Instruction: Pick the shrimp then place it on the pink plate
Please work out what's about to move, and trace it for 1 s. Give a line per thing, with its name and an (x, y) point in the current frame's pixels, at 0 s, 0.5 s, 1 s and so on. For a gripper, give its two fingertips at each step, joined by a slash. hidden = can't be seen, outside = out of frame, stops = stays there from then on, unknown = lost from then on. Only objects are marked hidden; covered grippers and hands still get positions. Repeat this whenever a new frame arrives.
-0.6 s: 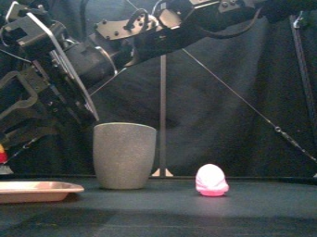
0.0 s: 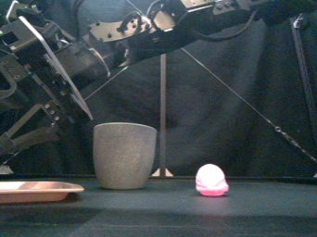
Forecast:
right gripper: outside (8, 88)/(34, 109) (112, 41)/(116, 68)

